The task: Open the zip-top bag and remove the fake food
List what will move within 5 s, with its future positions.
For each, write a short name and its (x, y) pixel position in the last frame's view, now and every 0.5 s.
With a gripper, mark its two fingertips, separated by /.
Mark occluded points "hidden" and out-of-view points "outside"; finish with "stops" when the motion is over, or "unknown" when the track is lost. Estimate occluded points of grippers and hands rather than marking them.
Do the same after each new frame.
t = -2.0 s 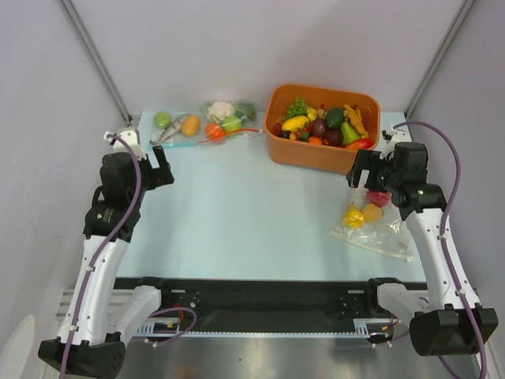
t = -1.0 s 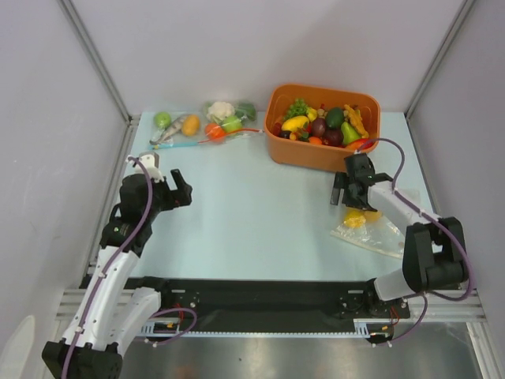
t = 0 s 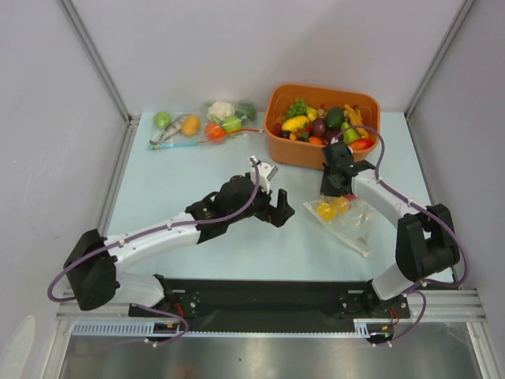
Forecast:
clear zip-top bag with white zipper: (346, 216) (332, 209) (326, 204) (322, 201) (319, 195) (316, 189) (313, 189) (305, 178) (304, 164) (307, 177) (308, 195)
red fake pomegranate: (348, 192) (333, 188) (326, 188) (327, 187) (319, 183) (310, 179) (307, 179) hidden hidden hidden hidden
round yellow-orange fake fruit: (340, 205) (323, 202) (316, 201) (314, 198) (310, 192) (306, 187) (305, 188) (305, 177) (305, 172) (309, 185) (312, 200)
yellow fake bell pepper: (326, 210) (313, 208) (310, 207) (312, 205) hidden hidden (305, 194) (301, 188) (298, 177) (306, 189) (315, 201)
robot's left gripper: (271, 198)/(293, 210) (287, 197)/(309, 208) (296, 206)/(306, 211) (303, 205)/(303, 205) (290, 186)/(290, 186) (296, 176)/(296, 176) (293, 178)/(294, 177) (286, 166)/(308, 173) (286, 183)/(309, 198) (289, 191)/(310, 205) (298, 198)/(299, 200)
robot's right gripper: (327, 193)/(327, 193) (309, 191)/(309, 191) (306, 188)/(306, 188) (309, 184)/(325, 188) (316, 189)/(340, 189) (300, 206)/(324, 199) (313, 207)/(319, 206) (312, 191)/(312, 191) (307, 178)/(307, 178) (308, 172)/(308, 172) (313, 172)/(313, 172)

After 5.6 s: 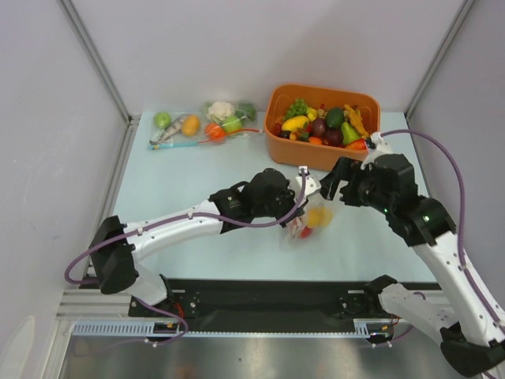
clear zip-top bag with white zipper: (310, 215) (305, 236) (302, 241) (305, 244) (316, 240) (314, 239) (314, 240) (317, 242) (316, 247) stops
red fake pomegranate: (303, 227) (297, 245) (291, 249) (288, 252) (286, 248) (282, 246) (285, 248) (290, 250) (289, 255) stops
round yellow-orange fake fruit: (316, 217) (311, 240) (307, 247) (304, 253) (302, 251) (298, 250) (302, 252) (308, 254) (309, 260) stops
yellow fake bell pepper: (324, 216) (321, 237) (318, 247) (316, 254) (315, 256) (310, 255) (314, 256) (319, 258) (317, 263) stops
robot's left gripper: (302, 210)/(303, 212) (294, 224)/(294, 226) (288, 229)/(288, 231) (291, 229)/(292, 233) (282, 213)/(287, 233) (286, 216)/(291, 230) (297, 222)/(297, 222) (302, 228)/(302, 228) (301, 232)/(301, 232) stops
robot's right gripper: (316, 184)/(340, 188) (320, 207)/(343, 193) (297, 232)/(310, 208) (299, 226)/(300, 224) (299, 222)/(299, 222) (296, 219)/(296, 219) (296, 224)/(301, 217) (294, 214)/(307, 197) (296, 216)/(305, 203) (293, 212)/(298, 205) (292, 214)/(294, 210)

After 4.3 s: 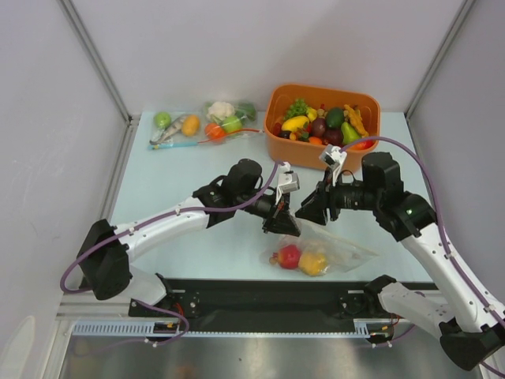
clear zip-top bag with white zipper: (315, 248) (315, 249) (315, 249) (314, 248) (312, 245) (309, 241) (301, 234) (286, 221) (269, 217) (263, 215) (268, 221)
red fake pomegranate: (288, 257) (289, 257) (289, 257) (290, 256) (287, 253) (286, 250) (280, 243) (268, 228) (255, 227) (251, 224) (251, 229)
round yellow-orange fake fruit: (310, 262) (311, 263) (311, 263) (310, 263) (308, 260) (305, 258) (298, 251) (284, 237) (269, 235) (264, 232) (267, 237)
yellow fake bell pepper: (317, 264) (318, 264) (318, 264) (318, 263) (317, 261) (315, 259) (310, 252) (296, 238) (285, 239) (280, 235) (281, 236)
robot's left gripper: (300, 233)/(300, 233) (300, 234)/(300, 234) (300, 235)/(300, 235) (300, 235)/(300, 235) (298, 229)/(298, 229) (292, 222)/(292, 222) (283, 214)/(283, 214) (266, 199)/(266, 199) (250, 193)/(250, 193) (244, 190)/(244, 190) (247, 201)/(247, 201)
robot's right gripper: (295, 213)/(301, 204) (292, 214)/(295, 208) (291, 212)/(291, 211) (292, 213)/(293, 212) (295, 213)/(296, 211) (298, 214)/(299, 213) (300, 217)/(301, 216) (301, 218)/(301, 217) (302, 220)/(303, 218) (304, 222)/(305, 220) (300, 222)/(307, 211)

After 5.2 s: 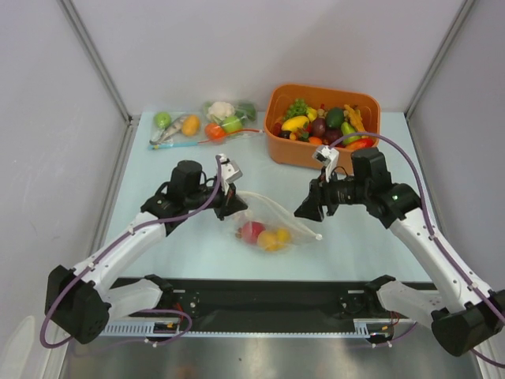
clear zip-top bag with white zipper: (270, 224) (270, 224) (270, 224) (271, 220) (280, 205) (287, 196) (287, 199) (287, 201) (288, 200) (287, 205) (289, 206)
red fake pomegranate: (252, 232) (252, 234) (252, 234) (252, 232) (268, 214) (277, 203) (273, 206) (274, 207) (280, 204) stops
round yellow-orange fake fruit: (267, 240) (267, 241) (267, 241) (268, 239) (280, 223) (287, 215) (284, 219) stops
yellow fake bell pepper: (281, 237) (281, 238) (281, 238) (281, 236) (294, 222) (302, 216) (299, 220) stops
robot's left gripper: (247, 206)/(247, 206) (246, 207)/(246, 207) (246, 207)/(246, 207) (243, 203)/(249, 211) (238, 178)/(250, 190) (253, 195)/(264, 199) (263, 194)/(276, 195) (262, 197)/(277, 196) (271, 201)/(271, 201) (258, 203)/(258, 203) (246, 206)/(259, 210)
robot's right gripper: (295, 213)/(302, 203) (288, 209)/(295, 200) (281, 211)/(288, 202) (272, 212)/(272, 212) (279, 185)/(279, 185) (290, 178)/(290, 178) (286, 187)/(286, 187) (283, 191)/(283, 191) (293, 186)/(293, 186) (306, 184)/(306, 184) (296, 191)/(296, 191)

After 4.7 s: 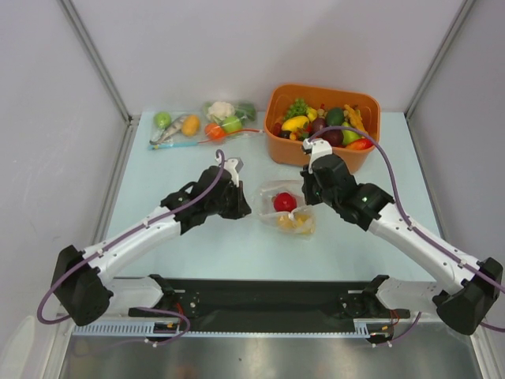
clear zip-top bag with white zipper: (286, 208) (290, 205) (290, 205) (293, 208) (298, 206) (301, 206) (301, 206) (300, 207) (295, 208) (290, 212) (290, 213)
round yellow-orange fake fruit: (286, 222) (286, 220) (286, 220) (287, 220) hidden hidden hidden hidden (295, 206) (292, 208) (292, 210)
robot's left gripper: (249, 210)/(249, 210) (259, 191)/(273, 198) (275, 196)/(289, 204) (283, 200)/(299, 210) (286, 207)/(302, 217) (286, 209)/(302, 219) (290, 212)/(297, 217) (287, 211)/(297, 219) (287, 204)/(296, 211) (282, 206)/(292, 212) (282, 208)/(294, 216)
robot's right gripper: (304, 188)/(304, 188) (293, 194)/(293, 194) (292, 195)/(292, 195) (303, 195)/(303, 195) (311, 194)/(311, 194) (313, 195)/(313, 195) (315, 197)/(315, 197) (315, 197)/(315, 197) (315, 197)/(315, 197) (311, 198)/(311, 198) (312, 203)/(312, 203)

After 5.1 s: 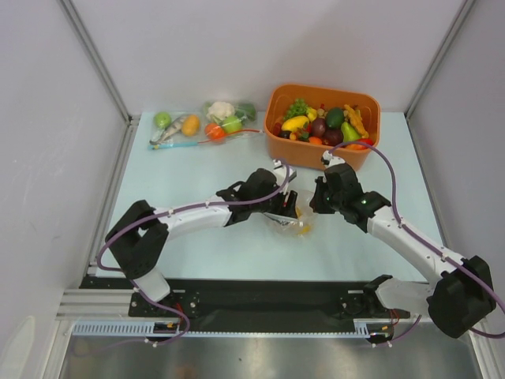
yellow fake bell pepper: (303, 227) (300, 223) (298, 221) (297, 222) (297, 222) (297, 222) (297, 221) (294, 218) stops
robot's left gripper: (282, 208)/(296, 217) (282, 208)/(296, 217) (280, 213)/(295, 222) (280, 213)/(295, 223) (277, 222)/(292, 232) (274, 222)/(290, 233) (272, 220)/(286, 230) (278, 219)/(282, 222) (273, 207)/(289, 215) (279, 207)/(292, 214) (279, 206)/(291, 213)

